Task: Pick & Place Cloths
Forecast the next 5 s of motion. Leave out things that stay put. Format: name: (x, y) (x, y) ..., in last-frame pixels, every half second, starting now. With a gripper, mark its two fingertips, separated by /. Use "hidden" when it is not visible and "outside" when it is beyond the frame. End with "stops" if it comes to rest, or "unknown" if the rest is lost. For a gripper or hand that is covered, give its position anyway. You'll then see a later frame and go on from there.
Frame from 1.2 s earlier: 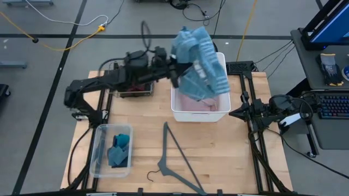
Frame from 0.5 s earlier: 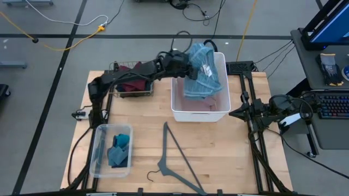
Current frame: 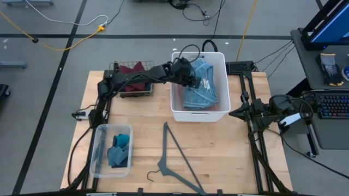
robot's left gripper: (196, 82)/(197, 83) (193, 86)/(195, 86) (194, 83)/(199, 86) (191, 70)/(197, 75) (171, 81)/(171, 84) (152, 92)/(152, 93) (138, 102)/(138, 103) (131, 104)/(130, 105) (131, 108)/(131, 108) (135, 111)/(135, 111) (136, 111)/(136, 112)
robot's right gripper: (229, 114)/(229, 114) (229, 114)/(229, 114) (229, 114)/(229, 114) (229, 114)/(229, 114) (229, 114)/(229, 114) (231, 113)/(231, 113) (230, 115)/(230, 115) (233, 114)/(233, 114) (239, 110)/(239, 110) (235, 113)/(235, 113) (232, 116)/(232, 116)

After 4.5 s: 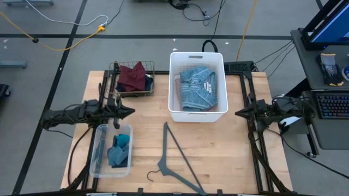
robot's right gripper: (235, 113)/(235, 113) (232, 116)/(232, 116) (225, 123)/(225, 123) (220, 121)/(220, 121) stops

